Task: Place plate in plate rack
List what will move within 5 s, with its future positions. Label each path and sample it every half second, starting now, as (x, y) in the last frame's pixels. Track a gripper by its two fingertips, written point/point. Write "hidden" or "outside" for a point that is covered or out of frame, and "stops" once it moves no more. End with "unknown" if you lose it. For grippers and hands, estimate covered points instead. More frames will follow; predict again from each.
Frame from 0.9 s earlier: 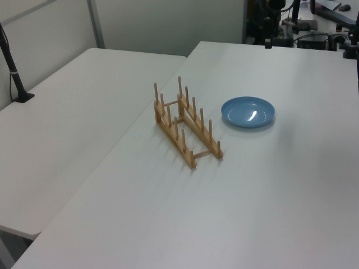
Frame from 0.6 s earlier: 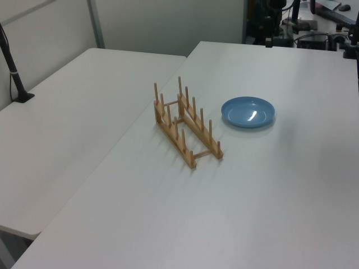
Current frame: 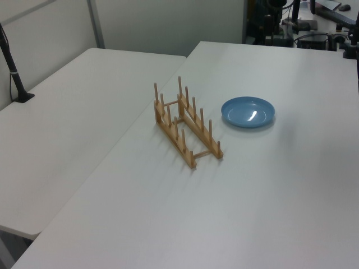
blue plate: (248, 112) (248, 112) (248, 112) (248, 112) (248, 112) (248, 112) (248, 112) (245, 112) (244, 110) (241, 100) (235, 64)
gripper: (275, 35)/(269, 46) (275, 36)/(269, 47) (267, 48)/(260, 59) (256, 69)/(251, 80) (254, 87)/(251, 97) (252, 95)/(249, 104) (252, 98)/(250, 103) (250, 99)/(250, 101) (249, 98)/(249, 99) (246, 83)/(246, 84) (240, 44)/(240, 44)

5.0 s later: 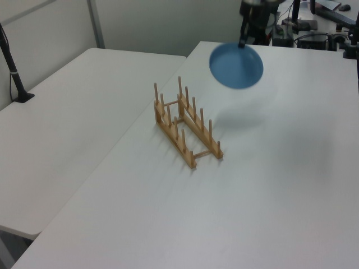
blue plate: (236, 66) (218, 41) (211, 52) (206, 63) (204, 76) (203, 91) (199, 93) (197, 86) (197, 97) (199, 109) (196, 113)
gripper: (241, 46)/(241, 47) (224, 19)/(224, 19) (215, 19)/(215, 20) (211, 31)/(211, 32) (208, 42)/(208, 43) (205, 57)/(205, 59) (203, 66)/(204, 68) (203, 53)/(203, 55) (201, 65)/(201, 67) (200, 72)/(200, 77) (201, 63)/(199, 89)

